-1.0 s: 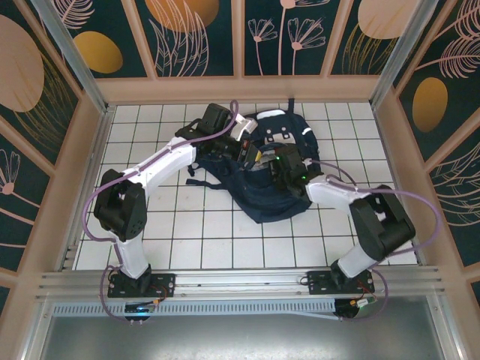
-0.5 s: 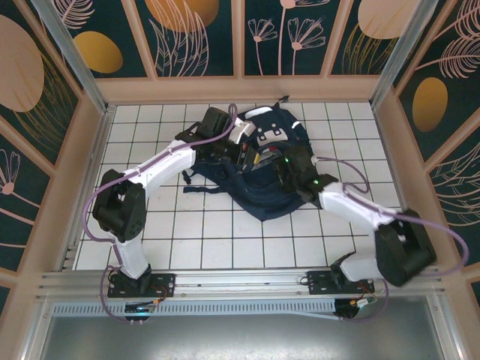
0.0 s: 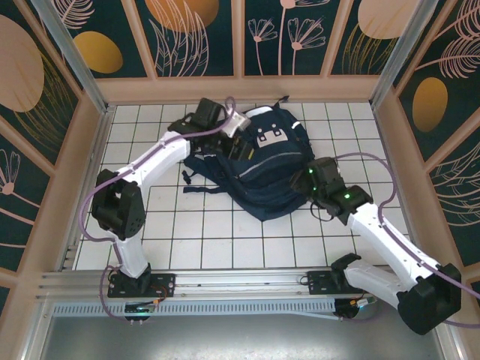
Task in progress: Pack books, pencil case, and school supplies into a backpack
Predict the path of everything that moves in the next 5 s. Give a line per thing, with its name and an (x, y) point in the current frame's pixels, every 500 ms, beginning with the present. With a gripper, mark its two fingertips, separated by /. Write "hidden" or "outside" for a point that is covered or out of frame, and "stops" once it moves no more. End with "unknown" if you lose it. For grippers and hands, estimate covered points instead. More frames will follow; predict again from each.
navy blue backpack: (256, 161) (257, 161) (253, 165) (250, 169) (247, 174) (244, 177) (245, 178) (241, 173) (237, 167) (233, 162) (247, 161)
left gripper: (250, 157)/(235, 156) (245, 142)/(234, 142) (231, 178)/(227, 181) (239, 187)/(235, 189) (247, 196)/(243, 197) (254, 201)/(250, 203) (259, 193)/(255, 196) (252, 185)/(248, 188) (245, 176)/(240, 180) (238, 168)/(233, 172) (228, 167)/(223, 170)
right gripper: (292, 184)/(295, 178) (296, 173)/(299, 167) (291, 164)/(293, 159) (293, 171)/(295, 166) (294, 179)/(297, 173) (291, 188)/(294, 182) (271, 204)/(272, 199) (271, 198)/(272, 193) (270, 192)/(271, 187) (270, 186)/(270, 182) (243, 192)/(243, 187)

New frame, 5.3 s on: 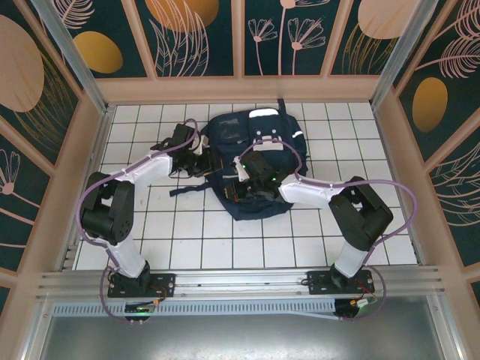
navy blue backpack: (255, 160) (255, 162) (252, 160) (245, 154) (234, 157) stops
left gripper: (222, 166)/(217, 169) (224, 172)/(219, 175) (220, 167)/(216, 169) (209, 145)/(203, 146) (192, 168)/(186, 171) (198, 170)/(190, 176) (198, 175)/(193, 179) (203, 175)/(198, 178) (183, 168)/(160, 169) (175, 170)/(138, 170) (170, 169)/(131, 170)
right gripper: (227, 195)/(227, 191) (232, 199)/(231, 194) (237, 200)/(236, 195) (241, 198)/(241, 193) (215, 199)/(214, 194) (207, 202)/(206, 197) (220, 205)/(218, 200) (245, 193)/(244, 188) (292, 175)/(312, 172) (325, 172)/(356, 174) (328, 172)/(359, 174)

